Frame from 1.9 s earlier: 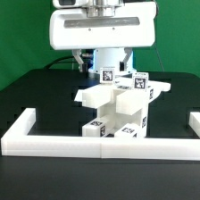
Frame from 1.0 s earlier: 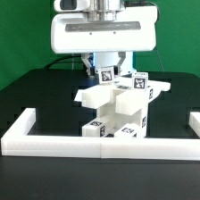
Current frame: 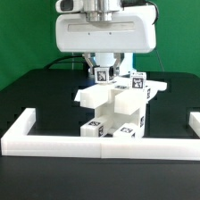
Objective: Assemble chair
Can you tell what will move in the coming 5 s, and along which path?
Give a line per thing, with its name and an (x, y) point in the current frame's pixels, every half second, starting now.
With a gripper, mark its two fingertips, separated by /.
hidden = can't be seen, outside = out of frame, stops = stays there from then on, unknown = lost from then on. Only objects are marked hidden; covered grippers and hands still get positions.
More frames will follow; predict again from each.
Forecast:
white cube nut with tags: (104, 75) (104, 75) (105, 75) (107, 76) (109, 76) (111, 76) stops
white toy chair: (121, 105) (121, 105) (122, 105) (123, 106) (125, 106) (126, 106) stops
gripper: (98, 74)/(111, 75) (100, 74)/(111, 75) (102, 74)/(110, 76) (106, 74)/(110, 76) (110, 74)/(110, 76) (115, 74)/(111, 77) (119, 73)/(114, 79) (113, 74)/(123, 78) (106, 76)/(128, 78) (99, 76)/(128, 78) (101, 76)/(122, 77)

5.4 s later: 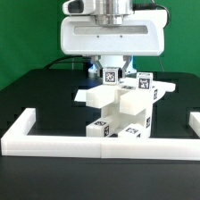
white cube nut with tags: (111, 76) (111, 76) (112, 76) (113, 76) (115, 76) stops
gripper: (105, 77)/(118, 77) (106, 76)/(118, 78) (109, 76)/(118, 78) (112, 76)/(118, 79) (116, 77)/(118, 79) (119, 77)/(118, 79) (117, 75)/(120, 81) (112, 76)/(126, 80) (106, 77)/(132, 79) (101, 78)/(132, 78) (103, 79)/(125, 78)

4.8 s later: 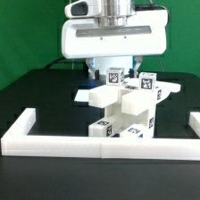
gripper: (99, 79)/(130, 78) (107, 78)/(121, 78) (108, 78)/(121, 78) (109, 78)/(121, 79) (111, 77)/(119, 79) (114, 77)/(117, 80) (117, 77)/(117, 80) (115, 75)/(122, 81) (110, 76)/(127, 80) (103, 77)/(131, 79) (100, 78)/(131, 78)

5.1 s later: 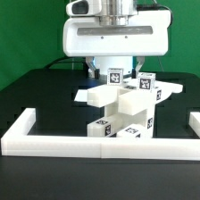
gripper: (99, 78)/(131, 78) (103, 78)/(121, 77) (105, 77)/(119, 77) (106, 77)/(118, 78) (109, 77)/(116, 79) (112, 77)/(115, 79) (110, 75)/(118, 80) (103, 76)/(124, 80) (99, 77)/(128, 79) (96, 78)/(128, 78) (97, 79)/(125, 77)

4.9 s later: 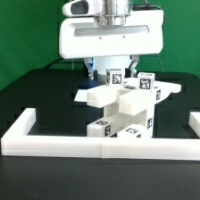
gripper: (95, 79)/(127, 77) (104, 78)/(118, 78) (105, 78)/(119, 78) (107, 78)/(118, 79) (110, 77)/(117, 80) (113, 77)/(115, 80) (114, 77)/(117, 81) (106, 77)/(124, 81) (101, 78)/(127, 80) (97, 79)/(128, 79) (101, 79)/(122, 79)

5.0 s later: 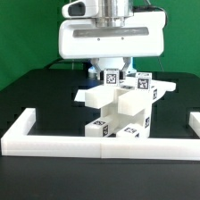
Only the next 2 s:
gripper: (101, 79)/(122, 79) (105, 79)/(118, 79) (105, 79)/(117, 80) (108, 79)/(116, 81) (110, 79)/(117, 81)

